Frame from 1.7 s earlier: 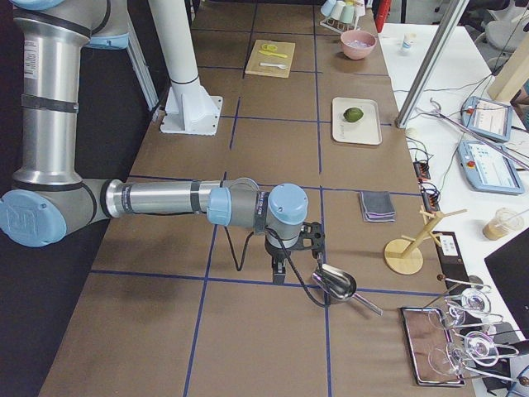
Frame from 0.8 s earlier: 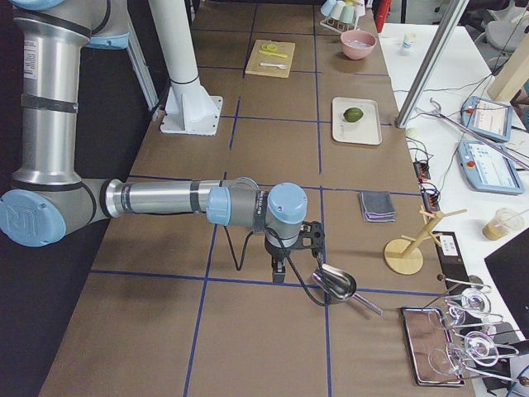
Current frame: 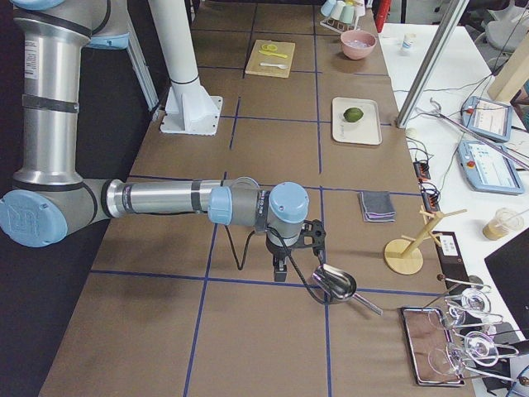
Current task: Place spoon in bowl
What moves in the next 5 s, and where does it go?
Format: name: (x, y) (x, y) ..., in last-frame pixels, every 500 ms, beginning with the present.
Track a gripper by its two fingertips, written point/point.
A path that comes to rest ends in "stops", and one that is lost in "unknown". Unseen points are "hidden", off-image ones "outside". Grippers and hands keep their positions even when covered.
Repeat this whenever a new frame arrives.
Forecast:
light green bowl: hidden hidden (271, 219) (272, 219) (272, 219) (274, 195) (278, 163) (281, 132) (281, 121) (281, 113) (281, 113)
robot's right gripper: (277, 245)/(278, 274) (283, 228)/(283, 254) (283, 215)/(284, 238) (275, 213)/(276, 235) (270, 220)/(270, 236) (267, 226)/(267, 227) (278, 183)/(278, 184) (279, 142)/(279, 143) (280, 123)/(279, 124) stops

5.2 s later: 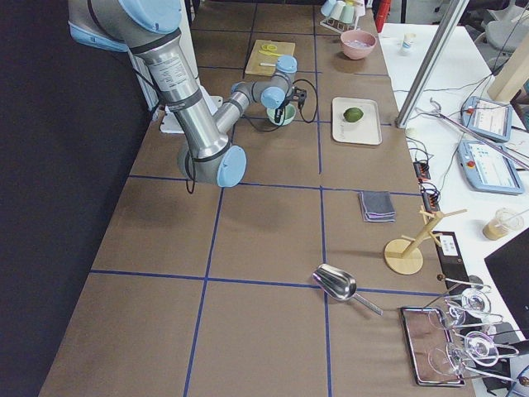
white spoon: (274, 65) (274, 65) (274, 65) (274, 65) (274, 65) (274, 65) (274, 65) (274, 65) (274, 68) (274, 76) (275, 87)
robot's left gripper: outside/(283, 4) (286, 16)/(282, 20) (284, 33)/(279, 38) (282, 47)/(278, 53) (280, 55)/(275, 63) (279, 60)/(275, 67) (278, 63)/(275, 69) (277, 65)/(276, 66) (277, 63)/(276, 64) (276, 73)/(275, 74) (281, 94)/(280, 96)
robot's right gripper: (279, 116)/(277, 122) (284, 114)/(279, 131) (283, 146)/(277, 166) (278, 173)/(273, 195) (276, 180)/(273, 202) (276, 181)/(273, 202) (276, 181)/(273, 203) (277, 181)/(273, 202) (277, 181)/(273, 203) (280, 185)/(276, 206) (281, 185)/(277, 206)

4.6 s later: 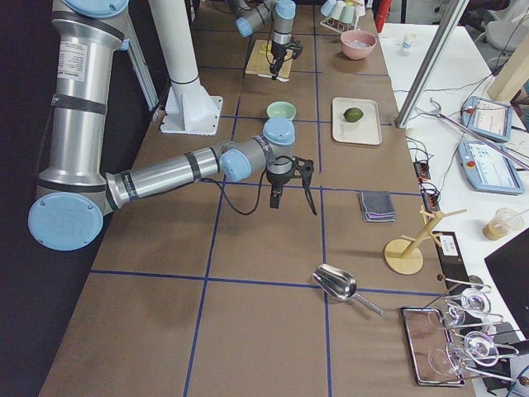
white spoon: (274, 78) (275, 90) (275, 103) (275, 109) stops
robot's left gripper: (277, 79)/(276, 80) (282, 98)/(281, 99) (285, 103)/(283, 105) (287, 98)/(282, 106) (294, 77)/(289, 85) (303, 36)/(297, 43) outside/(294, 5) outside outside stops
robot's right gripper: (280, 185)/(276, 207) (281, 185)/(277, 206) (281, 185)/(277, 207) (281, 187)/(277, 208) (282, 192)/(278, 214) (283, 215)/(282, 240) (285, 237)/(285, 264) (282, 242)/(283, 269) (283, 243)/(284, 271) (282, 236)/(283, 264) (279, 236)/(280, 264)

